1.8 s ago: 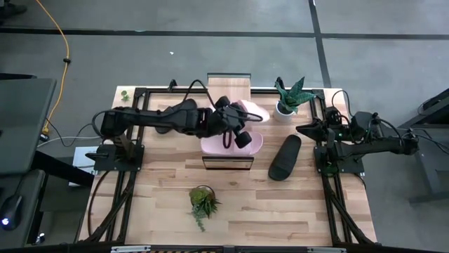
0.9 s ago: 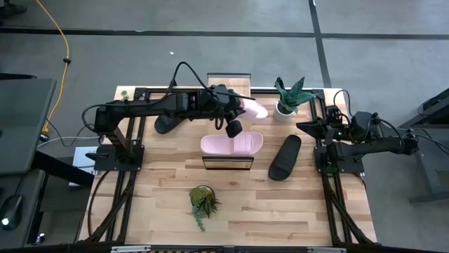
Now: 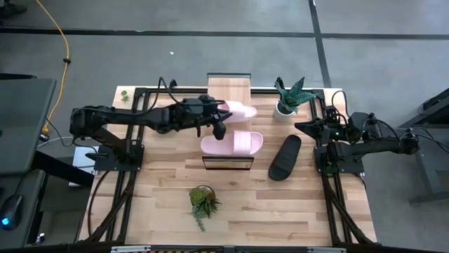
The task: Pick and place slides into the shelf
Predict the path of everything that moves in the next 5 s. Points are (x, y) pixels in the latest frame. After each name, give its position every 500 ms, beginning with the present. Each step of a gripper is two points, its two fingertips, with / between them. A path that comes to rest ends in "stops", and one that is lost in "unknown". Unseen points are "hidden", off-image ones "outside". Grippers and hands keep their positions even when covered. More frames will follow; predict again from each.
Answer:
pink slide sandal: (227, 110) (231, 116) (232, 120) stops
robot's left gripper: (231, 113)/(231, 113) (235, 120)/(235, 120) (238, 126)/(238, 126) (235, 126)/(237, 129) (230, 126)/(232, 129) (223, 124)/(224, 127) (208, 132)/(208, 134) (204, 137)/(204, 138) (202, 142)/(202, 143) stops
robot's right gripper: (294, 126)/(293, 125) (294, 126)/(293, 125) (293, 127)/(293, 126) (293, 127)/(293, 126) (293, 126)/(293, 124) (293, 126)/(293, 125) (285, 141)/(286, 140) (283, 149)/(285, 149) (286, 153)/(288, 152) (289, 157)/(291, 156) (285, 157)/(288, 154)

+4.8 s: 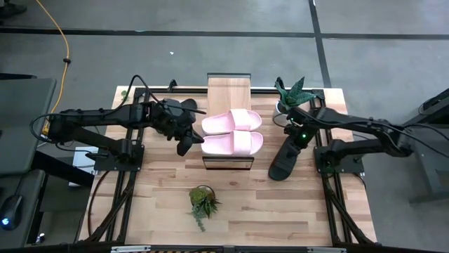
black slide sandal: (285, 158) (285, 158) (285, 158) (285, 159) (286, 160) (288, 159) (289, 154) (292, 152) (293, 144) (295, 136) (285, 121)
robot's right gripper: (287, 158)/(290, 154) (285, 158)/(288, 155) (285, 162)/(287, 159) (285, 162)/(286, 161) (286, 162)/(286, 162) (289, 161)/(289, 161) (290, 155)/(290, 155) (292, 157)/(292, 157) (296, 155)/(296, 155) (300, 139)/(300, 139) (284, 120)/(284, 120)

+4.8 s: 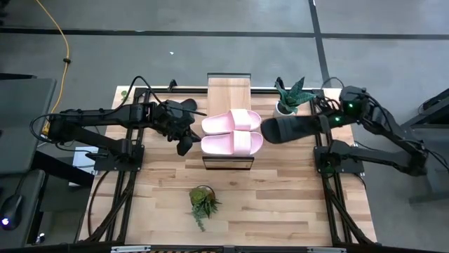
black slide sandal: (293, 128) (273, 110) (257, 101) (236, 86) (235, 83) (234, 86) (234, 90) (233, 94) (232, 99) stops
robot's left gripper: (200, 140)/(200, 140) (200, 140)/(200, 140) (200, 140)/(200, 140) (199, 140)/(199, 141) (190, 137)/(190, 138) (188, 133)/(188, 134) stops
robot's right gripper: (293, 130)/(293, 130) (273, 111)/(273, 111) (255, 103)/(255, 103) (232, 90)/(232, 90) (229, 85)/(229, 85) (227, 86)/(227, 86) (228, 90)/(228, 90) (228, 93)/(228, 93) (226, 98)/(226, 98) stops

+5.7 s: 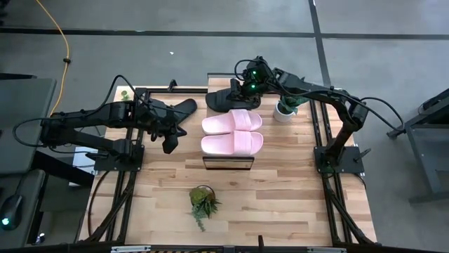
robot's left gripper: (186, 133)/(186, 134) (186, 133)/(186, 134) (186, 129)/(186, 129) (197, 110)/(197, 110) (201, 92)/(202, 92) (205, 91)/(205, 91) (203, 89)/(203, 89) (203, 87)/(203, 87) (207, 93)/(207, 93) stops
robot's right gripper: (226, 99)/(229, 100) (229, 100)/(232, 101) (232, 94)/(235, 95) (242, 89)/(244, 89) (253, 84)/(253, 84) (252, 86)/(252, 86) (252, 86)/(252, 86) (251, 89)/(251, 89) stops

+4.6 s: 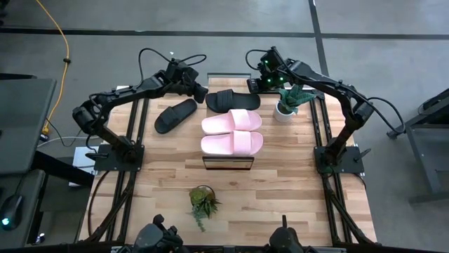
robot's left gripper: (208, 91)/(208, 91) (208, 92)/(208, 92) (208, 95)/(208, 95) (208, 96)/(208, 96) (207, 95)/(207, 95) (208, 91)/(208, 91) (204, 91)/(204, 91) (183, 96)/(183, 97) (172, 95)/(172, 95) (166, 95)/(166, 95) (172, 104)/(172, 104)
robot's right gripper: (252, 90)/(252, 90) (254, 92)/(254, 92) (253, 95)/(253, 95) (253, 98)/(253, 98) (251, 94)/(251, 94) (251, 94)/(251, 94) (245, 88)/(245, 88) (237, 80)/(237, 80) (234, 79)/(234, 79) stops

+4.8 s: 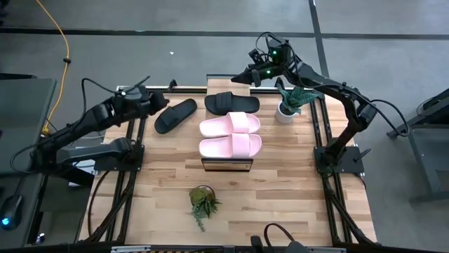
robot's left gripper: (169, 101)/(169, 101) (172, 107)/(172, 107) (169, 120)/(169, 120) (163, 121)/(163, 121) (163, 123)/(166, 120) (166, 127)/(169, 124) (164, 132)/(167, 130) (162, 129)/(165, 126) (163, 127)/(166, 124) (164, 124)/(168, 122) (163, 123)/(167, 120)
robot's right gripper: (231, 81)/(231, 81) (232, 82)/(232, 82) (232, 84)/(232, 84) (232, 83)/(232, 83) (232, 84)/(232, 84) (232, 84)/(232, 84) (229, 90)/(229, 90) (226, 95)/(226, 95) stops

